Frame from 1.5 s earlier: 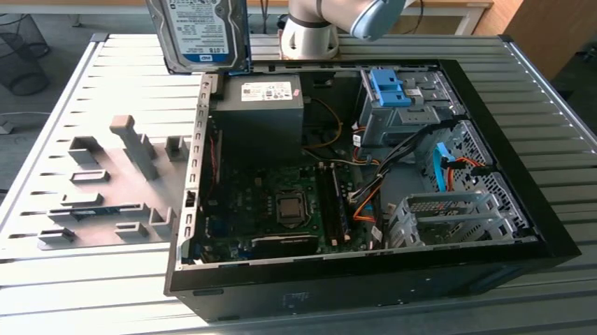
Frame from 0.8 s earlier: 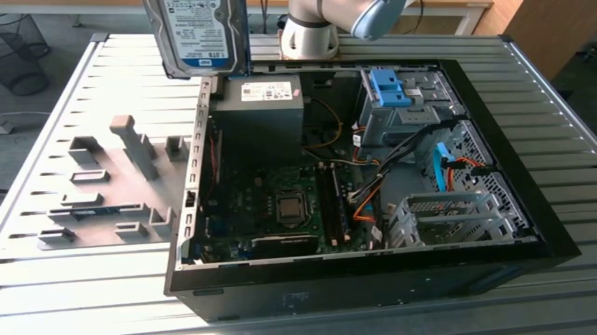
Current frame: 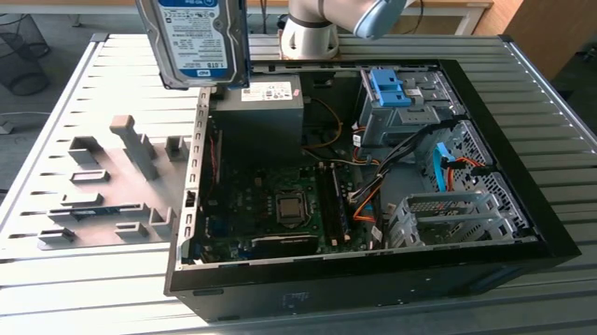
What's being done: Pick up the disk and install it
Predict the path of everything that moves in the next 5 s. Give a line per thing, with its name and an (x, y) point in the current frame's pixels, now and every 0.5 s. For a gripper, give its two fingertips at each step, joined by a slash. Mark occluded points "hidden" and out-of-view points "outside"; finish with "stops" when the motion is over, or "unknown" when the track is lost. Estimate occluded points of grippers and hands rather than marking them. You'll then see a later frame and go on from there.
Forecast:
hard disk in blue caddy: (195, 31) (209, 33) (224, 35) (242, 35) (260, 35) (274, 35) (279, 35) (279, 35) (279, 38) (279, 41) (281, 44)
gripper: outside outside/(170, 1) outside/(192, 3) outside/(215, 4) outside/(235, 4) outside/(252, 4) outside/(254, 4) outside/(254, 4) outside/(254, 6) outside/(254, 9) (255, 0)/(255, 12)

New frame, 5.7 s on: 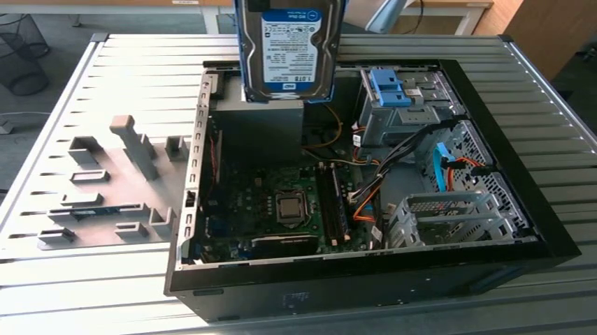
hard disk in blue caddy: (290, 44) (294, 44) (298, 44) (301, 44) (306, 44) (317, 44) (324, 45) stops
gripper: (265, 0)/(266, 13) (273, 1)/(274, 13) (276, 1)/(277, 13) (276, 1)/(277, 13) (278, 1)/(279, 13) (293, 1)/(295, 13) (303, 2)/(306, 14) stops

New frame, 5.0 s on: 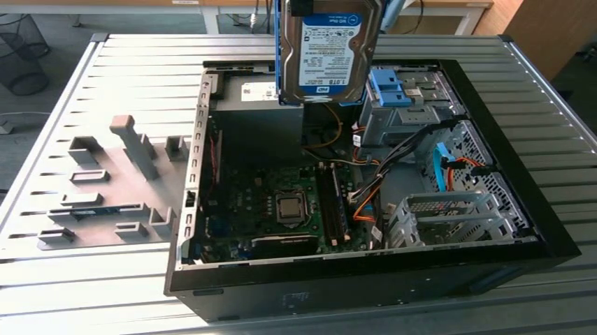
hard disk in blue caddy: (328, 47) (331, 53) (334, 58) (337, 64) (340, 70) (340, 73) (340, 74) (342, 80) (345, 88) (352, 95) (355, 97)
gripper: (304, 4)/(307, 17) (308, 6)/(311, 19) (310, 16)/(313, 29) (312, 27)/(315, 41) (313, 31)/(316, 45) (313, 30)/(316, 46) (313, 30)/(316, 46) (314, 37)/(318, 54) (317, 47)/(320, 65) (325, 53)/(329, 72) (328, 54)/(332, 73)

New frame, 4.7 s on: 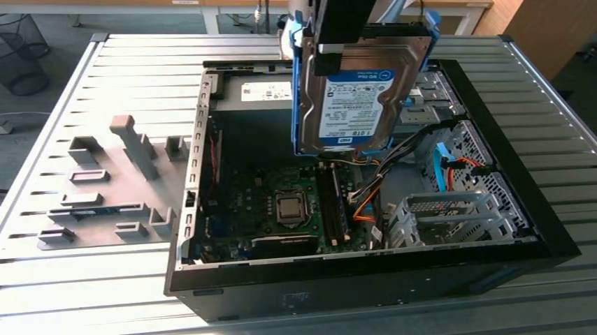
hard disk in blue caddy: (355, 97) (356, 97) (356, 97) (357, 97) (359, 101) (364, 105) (373, 107) (378, 115) (383, 120) (391, 121) (398, 123)
gripper: (328, 54)/(332, 72) (328, 54)/(333, 73) (328, 54)/(333, 73) (329, 54)/(333, 73) (330, 59)/(334, 78) (336, 61)/(341, 81) (345, 64)/(350, 84) (348, 71)/(353, 92) (356, 79)/(362, 101) (373, 82)/(380, 104) (380, 83)/(388, 104)

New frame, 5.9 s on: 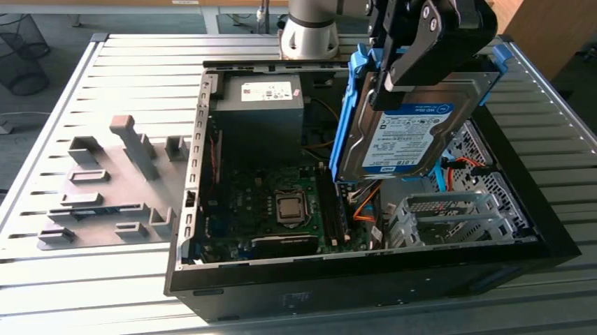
hard disk in blue caddy: (410, 126) (414, 128) (419, 130) (423, 132) (433, 136) (443, 139) (453, 143) (463, 147) (473, 151) (483, 155) (486, 156)
gripper: (380, 83)/(388, 104) (381, 85)/(389, 107) (384, 88)/(392, 110) (392, 88)/(401, 110) (403, 88)/(412, 110) (415, 89)/(425, 112) (423, 97)/(434, 121) (434, 102)/(446, 125) (447, 107)/(459, 130) (458, 113)/(471, 137) (465, 117)/(478, 140)

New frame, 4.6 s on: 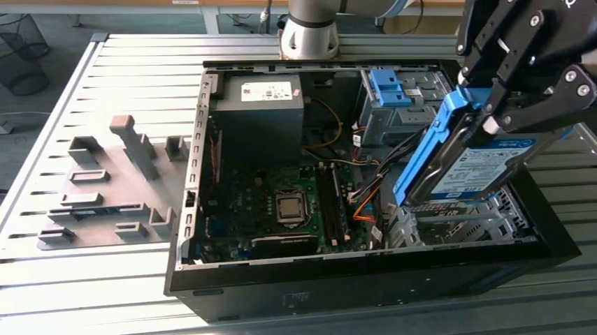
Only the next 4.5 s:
hard disk in blue caddy: (485, 155) (487, 156) (489, 157) (490, 158) (495, 158) (500, 158) (504, 159) stops
gripper: (460, 114)/(472, 138) (466, 117)/(478, 141) (466, 118)/(479, 141) (466, 118)/(479, 141) (470, 118)/(483, 141) (479, 118)/(492, 141) (482, 119)/(495, 142) (480, 121)/(494, 144) stops

